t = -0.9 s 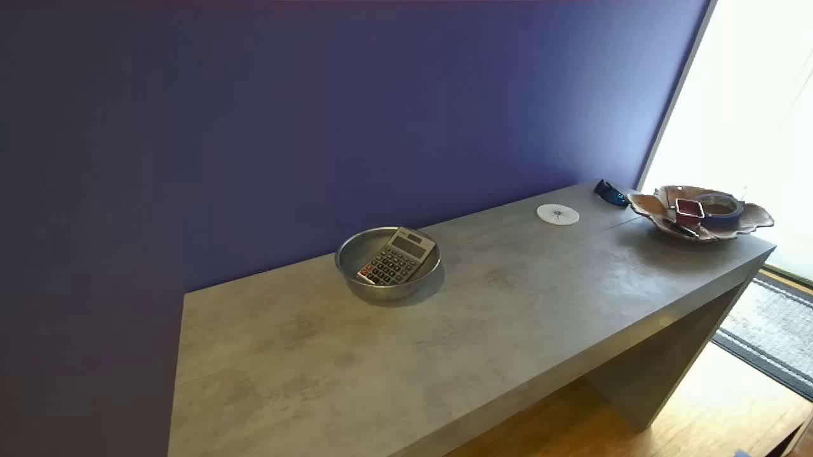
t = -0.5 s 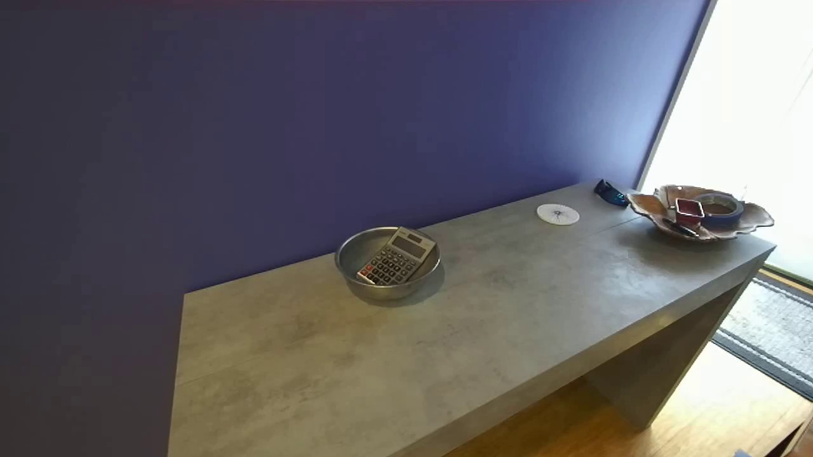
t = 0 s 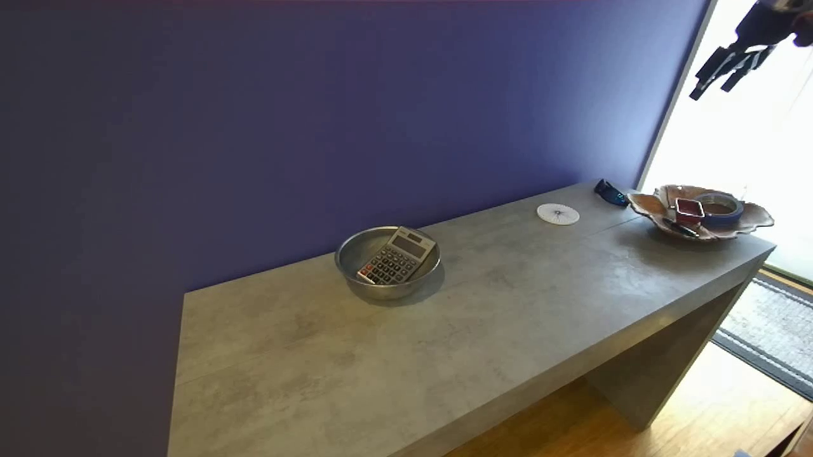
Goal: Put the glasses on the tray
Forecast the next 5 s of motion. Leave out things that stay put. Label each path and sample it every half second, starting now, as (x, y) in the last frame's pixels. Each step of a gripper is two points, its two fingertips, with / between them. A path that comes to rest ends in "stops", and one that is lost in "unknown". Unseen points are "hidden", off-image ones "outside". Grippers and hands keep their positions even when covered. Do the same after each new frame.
blue-tinted sunglasses: (611, 194) (611, 194) (611, 194) (611, 194) (611, 194) (611, 194) (611, 193) (614, 182) (642, 170) (676, 166) (685, 175)
gripper: (721, 92)/(693, 100) (691, 116)/(662, 121) (650, 148)/(623, 150) (641, 165)/(617, 167) (633, 175)/(610, 175) (618, 190)/(603, 190) (609, 194)/(603, 194) (609, 183)/(606, 183) (637, 167)/(633, 167) (676, 163)/(672, 163) (681, 175)/(677, 175)

